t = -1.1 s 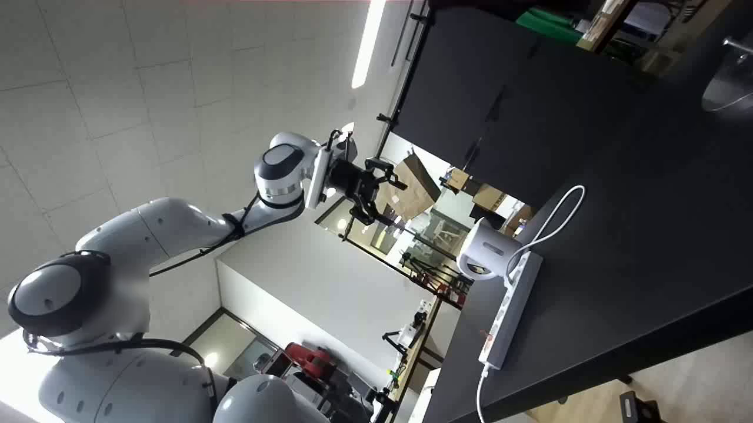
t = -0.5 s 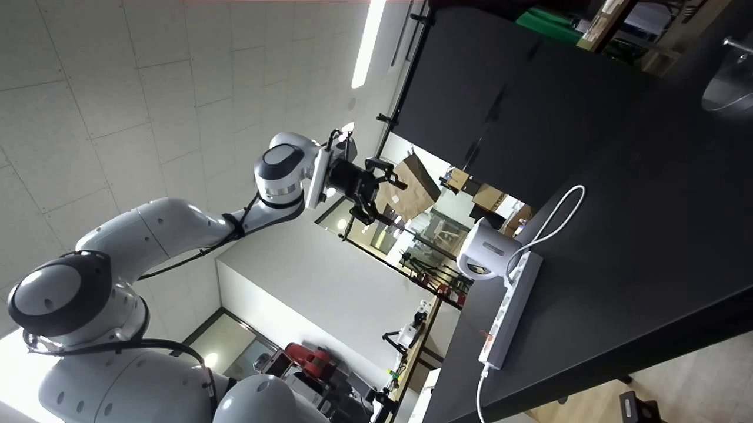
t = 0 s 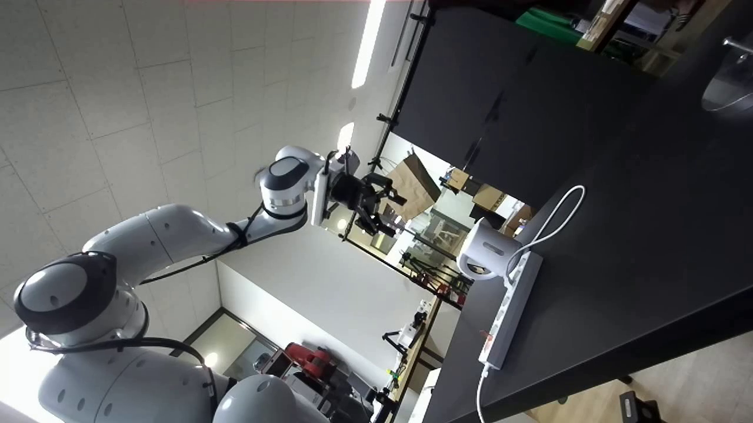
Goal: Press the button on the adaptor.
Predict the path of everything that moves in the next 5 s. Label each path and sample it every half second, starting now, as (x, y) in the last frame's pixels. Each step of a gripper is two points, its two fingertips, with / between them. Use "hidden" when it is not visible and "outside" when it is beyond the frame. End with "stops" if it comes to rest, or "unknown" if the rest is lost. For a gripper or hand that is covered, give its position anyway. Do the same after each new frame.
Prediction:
black two-finger gripper: (405, 202)/(393, 235) (407, 242)/(402, 266) (412, 263)/(408, 288) (412, 263)/(408, 288) (420, 273)/(415, 294) (440, 301)/(436, 313) (455, 317)/(451, 325) (467, 331)/(464, 335) (475, 337)/(473, 341) (482, 338)/(480, 343) (489, 343)/(486, 346)

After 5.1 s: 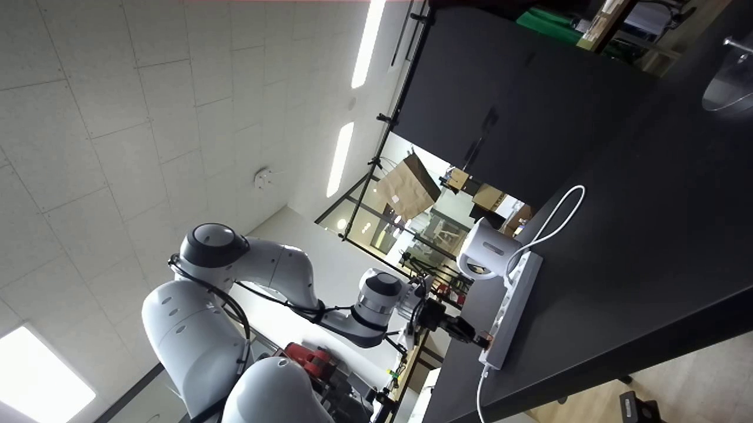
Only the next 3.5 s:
black two-finger gripper: (489, 343)/(487, 347) (491, 343)/(488, 346) (491, 341)/(488, 344) (489, 339)/(487, 342) (472, 324)/(469, 328) (456, 310)/(452, 315) (447, 302)/(437, 310) (445, 298)/(431, 309)

